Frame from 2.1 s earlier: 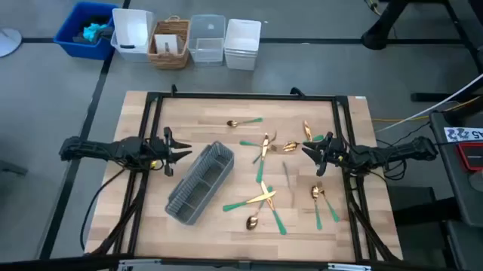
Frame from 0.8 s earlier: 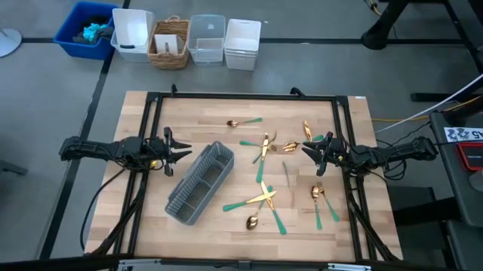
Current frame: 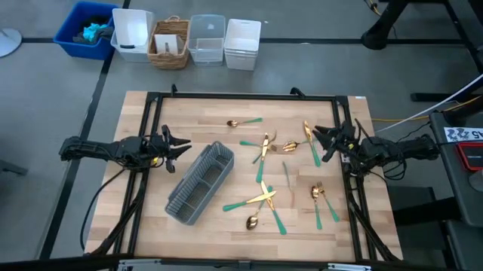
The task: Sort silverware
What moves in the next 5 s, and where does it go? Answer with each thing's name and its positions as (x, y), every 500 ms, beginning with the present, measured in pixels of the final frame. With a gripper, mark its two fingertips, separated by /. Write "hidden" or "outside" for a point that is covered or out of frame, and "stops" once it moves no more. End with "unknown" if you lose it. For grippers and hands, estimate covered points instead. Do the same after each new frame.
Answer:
gold knife with green handle: (312, 144) (312, 144) (312, 144) (312, 144) (312, 144) (312, 144) (311, 141) (301, 136) (264, 118) (242, 128) (226, 144)
robot's right gripper: (312, 131)/(315, 127) (319, 137)/(323, 135) (316, 145)/(322, 143) (313, 146)/(318, 145) (310, 148)/(314, 147) (311, 148)/(314, 147) (312, 146)/(313, 145) (301, 139)/(302, 138) (262, 120)/(262, 119) (240, 130)/(240, 129) (220, 151)/(220, 150)

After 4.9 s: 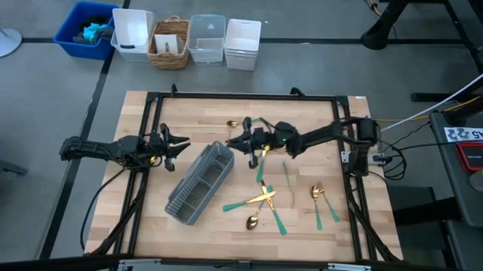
gold knife with green handle: (229, 142) (217, 151) (214, 153) (214, 150) (214, 147) stops
robot's left gripper: (190, 139)/(191, 144) (190, 139)/(191, 143) (190, 139)/(191, 143) (189, 138)/(190, 142) (185, 133)/(185, 137) (183, 132)/(184, 136) (191, 130)/(191, 134) (224, 146)/(224, 151) (246, 176)/(246, 181) (249, 200)/(249, 205) (250, 201)/(250, 205)
robot's right gripper: (225, 146)/(225, 144) (215, 154)/(215, 152) (217, 157)/(216, 152) (218, 157)/(218, 150) (235, 135)/(237, 128) (247, 123)/(248, 116) (253, 128)/(254, 121) (263, 124)/(264, 117) (275, 127)/(277, 121) (278, 128)/(280, 121) (279, 129)/(281, 122)

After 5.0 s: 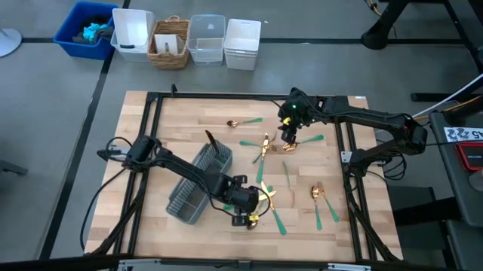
gold knife with green handle: (250, 201) (250, 201) (250, 201) (250, 201) (249, 200) (249, 199) (251, 197) (255, 195) (253, 185) (245, 165) (236, 146)
robot's left gripper: (250, 201)/(250, 205) (250, 197)/(251, 206) (252, 196)/(253, 203) (250, 197)/(252, 204) (248, 198)/(249, 202) (249, 199)/(249, 201) (249, 199)/(250, 201) (253, 199)/(254, 201) (259, 185)/(260, 187) (254, 162)/(255, 164) (236, 142)/(238, 144)
robot's right gripper: (279, 129)/(281, 122) (281, 131)/(283, 124) (293, 123)/(295, 116) (308, 129)/(308, 122) (323, 133)/(323, 126) (315, 147)/(314, 140) (311, 151)/(310, 145) (311, 151)/(310, 145) (311, 151)/(310, 145) (310, 151)/(309, 144) (298, 140)/(298, 134)

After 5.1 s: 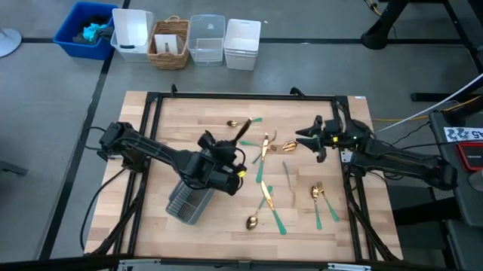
gold knife with green handle: (235, 142) (229, 140) (224, 141) (225, 149) (227, 154) (229, 154) stops
robot's left gripper: (234, 139)/(236, 140) (225, 135)/(228, 136) (226, 140)/(228, 141) (227, 146)/(229, 147) (226, 147)/(231, 151) (222, 148)/(227, 153) (223, 162)/(228, 168) (221, 155)/(225, 161) (211, 144)/(215, 151) (205, 139)/(209, 145) (205, 140)/(209, 146)
robot's right gripper: (296, 139)/(295, 132) (288, 139)/(288, 132) (288, 138)/(288, 132) (288, 139)/(288, 132) (288, 139)/(288, 132) (289, 145)/(288, 138) (287, 153)/(286, 146) (290, 168)/(291, 163) (292, 188)/(295, 185) (294, 195)/(298, 192) (294, 195)/(299, 193)

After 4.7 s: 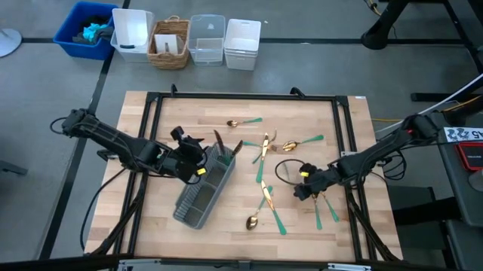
gold fork with green handle: (289, 184) (289, 184) (287, 182) (282, 176) (269, 165) (254, 161) (240, 160) (232, 156) (229, 155) (226, 157) (224, 160)
robot's left gripper: (205, 140)/(209, 146) (206, 140)/(209, 146) (206, 140)/(209, 146) (208, 146)/(211, 153) (211, 155)/(213, 162) (216, 155)/(219, 163) stops
robot's right gripper: (294, 195)/(298, 193) (293, 196)/(298, 194) (293, 195)/(293, 195) (292, 183)/(292, 183) (278, 165)/(278, 165) (266, 150)/(266, 150) (249, 145)/(249, 145) (237, 147)/(236, 147) (231, 141)/(230, 141) (224, 148)/(224, 149) (222, 153)/(221, 153)

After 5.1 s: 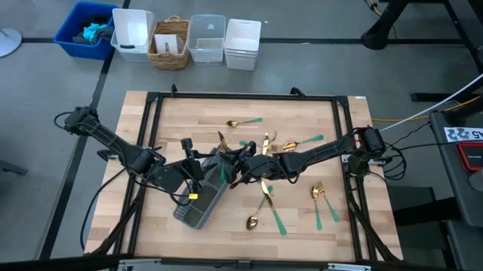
gold fork with green handle: (223, 160) (223, 167) (222, 172) stops
robot's left gripper: (216, 155)/(217, 163) (216, 155)/(217, 163) (216, 154)/(218, 162) (216, 141)/(219, 148) (212, 123)/(215, 129) (207, 119)/(211, 125) stops
robot's right gripper: (221, 154)/(221, 154) (223, 152)/(219, 156) (232, 134)/(228, 133) (252, 113)/(252, 108) (276, 116)/(277, 109) (255, 116)/(255, 110) (245, 120)/(245, 114) (245, 123)/(245, 118) (244, 122)/(245, 117) (246, 122)/(248, 118) (252, 122)/(254, 118)

